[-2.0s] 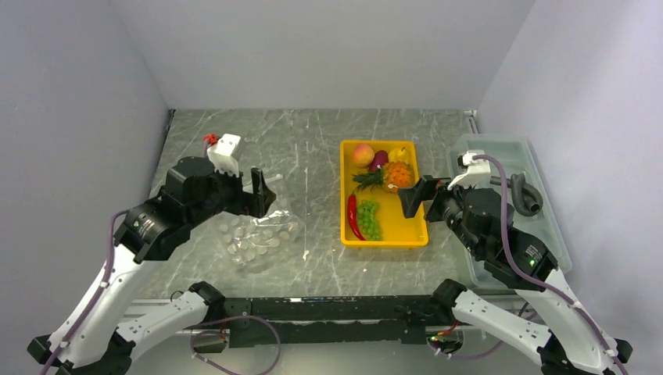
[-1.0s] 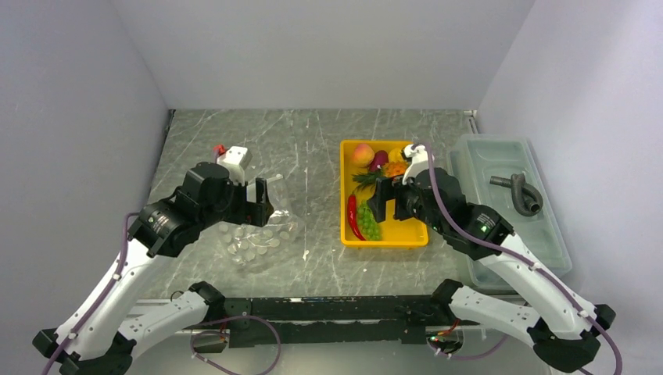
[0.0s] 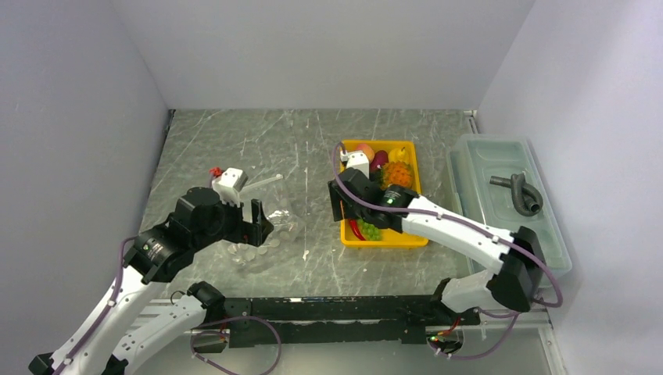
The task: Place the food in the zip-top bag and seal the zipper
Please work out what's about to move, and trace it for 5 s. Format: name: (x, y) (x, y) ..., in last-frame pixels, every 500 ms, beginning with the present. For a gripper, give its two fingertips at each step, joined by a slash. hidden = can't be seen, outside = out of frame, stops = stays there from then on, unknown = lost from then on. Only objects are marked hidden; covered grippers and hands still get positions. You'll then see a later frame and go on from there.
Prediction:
toy peach: (363, 155) (363, 155) (363, 155) (361, 154) (353, 159) stops
yellow toy pear: (399, 156) (399, 156) (399, 156) (396, 155) (387, 156) stops
robot's left gripper: (244, 218)/(272, 226) (242, 220)/(270, 229) (240, 219)/(268, 228) (240, 219)/(269, 228) (240, 219)/(269, 228) (241, 219)/(269, 228) (238, 218)/(268, 226) (231, 218)/(261, 223) stops
robot's right gripper: (337, 208)/(360, 203) (335, 205)/(350, 202) (338, 206)/(347, 204) (340, 207)/(344, 206) (340, 213)/(343, 213) (336, 215)/(346, 213) (316, 203)/(340, 197) (288, 203)/(315, 194) (272, 215)/(299, 205) (271, 222)/(296, 212) (279, 220)/(287, 217)

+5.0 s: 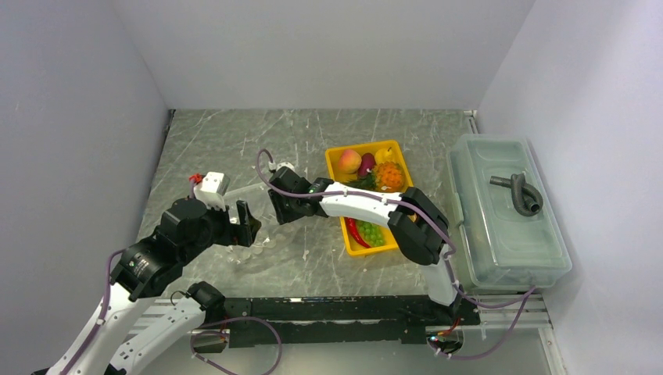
clear dotted zip-top bag: (257, 224) (258, 225) (269, 223) (282, 217) (299, 217) (308, 227) (310, 239) (312, 249) (314, 255) (313, 254) (307, 250)
robot's left gripper: (228, 217)/(260, 222) (228, 217)/(259, 222) (227, 217)/(259, 221) (229, 216)/(260, 220) (235, 205)/(267, 209) (240, 191)/(269, 195) (251, 190)/(272, 193) (265, 201)/(276, 207) (272, 212)/(279, 219) (274, 219)/(279, 227) (277, 224)/(281, 232)
robot's right gripper: (279, 220)/(287, 216) (289, 222)/(289, 222) (293, 216)/(293, 216) (307, 211)/(307, 211) (329, 215)/(329, 215) (349, 223)/(349, 223) (357, 234)/(357, 234) (361, 241)/(361, 241) (363, 246)/(363, 246) (363, 245)/(363, 245) (358, 241)/(358, 241)

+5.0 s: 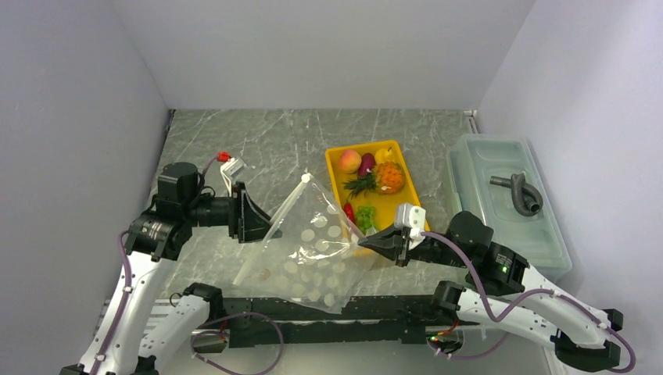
clear dotted zip-top bag: (307, 250) (306, 247) (305, 244) (292, 232) (266, 211) (250, 210) (239, 211) (247, 214) (261, 218) stops
robot's left gripper: (277, 225)/(281, 232) (278, 227)/(281, 232) (279, 230)/(279, 230) (272, 222)/(272, 222) (256, 208)/(256, 208) (235, 202)/(235, 202) (236, 203)/(236, 203) (250, 206)/(250, 206) (261, 205)/(261, 205) stops
robot's right gripper: (358, 241)/(358, 241) (356, 239)/(356, 239) (357, 237)/(357, 237) (356, 236)/(361, 222) (349, 228)/(361, 209) (339, 215)/(353, 201) (309, 203)/(326, 193) (291, 196)/(309, 191) (281, 195)/(300, 192) (275, 197)/(294, 195) (279, 202)/(291, 201)

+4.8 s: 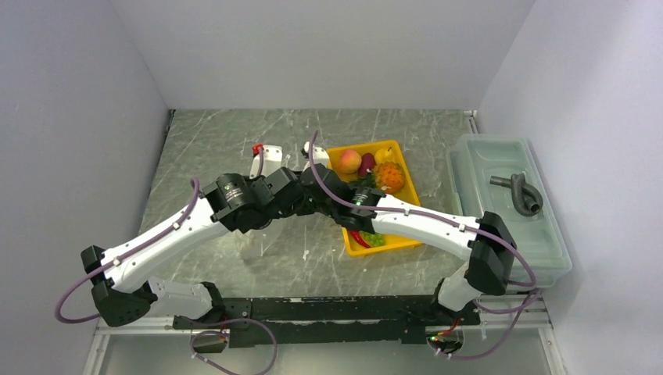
robot's left gripper: (261, 204)/(261, 204) (252, 200)/(252, 200) (243, 199)/(243, 199) (241, 194)/(241, 194) (240, 197)/(240, 197) (240, 197)/(240, 197) (242, 199)/(242, 199) (244, 198)/(244, 198) (245, 198)/(245, 198) (245, 201)/(245, 201) (249, 204)/(249, 204)
robot's right gripper: (276, 202)/(291, 200) (292, 206)/(292, 206) (303, 215)/(303, 215) (300, 214)/(300, 214) (299, 215)/(300, 215) (293, 212)/(306, 209) (305, 195)/(324, 192) (336, 187)/(359, 189) (350, 187)/(370, 197) (357, 181)/(373, 195) (354, 173)/(369, 188)

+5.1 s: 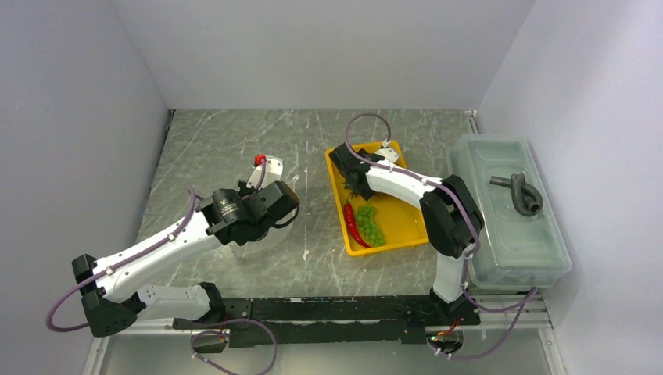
toy pineapple: (379, 180) (378, 180) (377, 176) (376, 172) (367, 169) (346, 175) (327, 197) (315, 214) (302, 226) (295, 232) (286, 236)
robot's right gripper: (354, 175)/(368, 189) (359, 182)/(369, 193) (364, 186)/(364, 187) (364, 178)/(364, 179) (360, 186)/(361, 186) (345, 198)/(345, 198) (338, 226)/(339, 225) (327, 241)/(328, 241) (315, 250)/(315, 250) (315, 259)/(315, 259) (304, 267)/(304, 267)

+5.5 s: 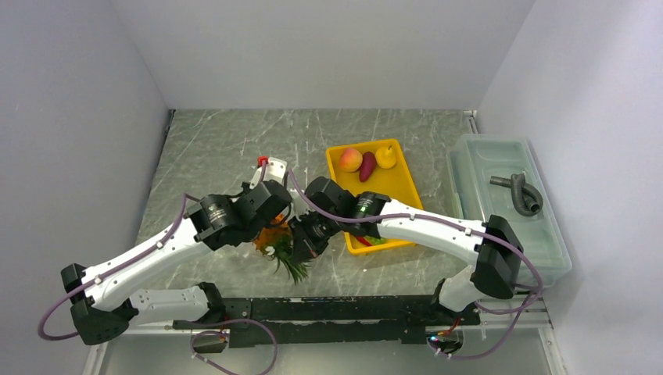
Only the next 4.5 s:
toy pineapple: (278, 240) (277, 241) (277, 237) (284, 238) (286, 237) (286, 237) (286, 237) (286, 234) (286, 228) (288, 225)
robot's right gripper: (293, 262)/(293, 262) (291, 266)/(292, 265) (287, 262)/(295, 255) (288, 242)/(300, 231) (310, 239)/(325, 231) (309, 229)/(324, 225) (298, 224)/(313, 223) (291, 220)/(303, 219) (296, 214)/(300, 213) (301, 206)/(301, 206)

